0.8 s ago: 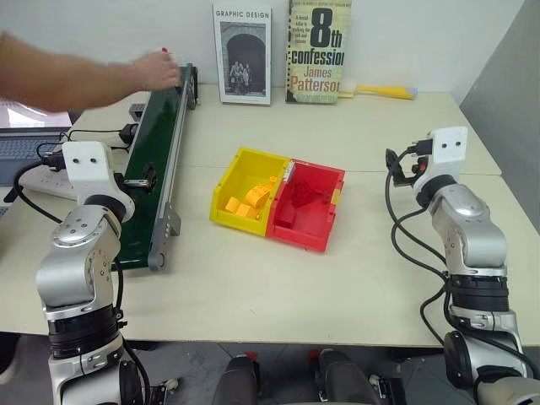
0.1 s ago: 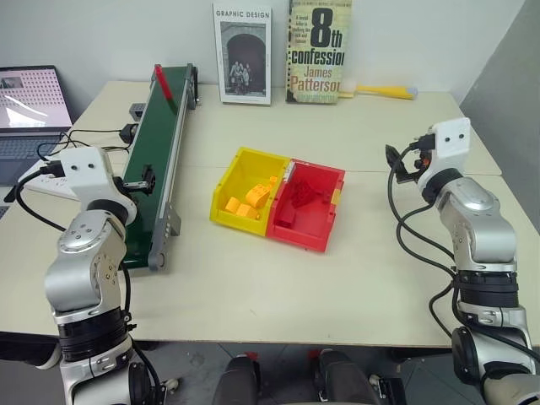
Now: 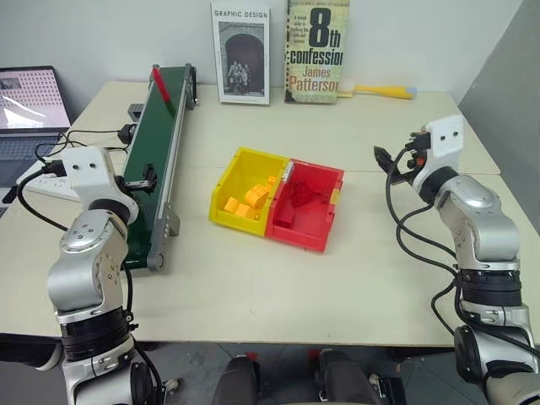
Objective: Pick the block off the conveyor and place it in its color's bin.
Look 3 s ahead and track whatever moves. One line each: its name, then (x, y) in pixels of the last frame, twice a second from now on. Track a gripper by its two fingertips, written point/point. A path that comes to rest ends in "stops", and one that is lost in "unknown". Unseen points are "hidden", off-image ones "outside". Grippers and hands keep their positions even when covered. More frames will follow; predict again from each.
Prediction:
long red block: (161, 85) (158, 105) (151, 125) (143, 148) (135, 172) (146, 168) (244, 173)
left gripper: (100, 168)/(149, 165) (103, 159)/(151, 157) (103, 159)/(150, 157) (105, 160)/(151, 158) (116, 165)/(144, 163) (140, 153)/(154, 152) (251, 162)/(260, 166)
right gripper: (375, 147)/(416, 135) (315, 148)/(337, 115) (312, 152)/(332, 119) (311, 155)/(331, 121) (313, 155)/(332, 121) (320, 158)/(340, 122) (346, 190)/(364, 150)

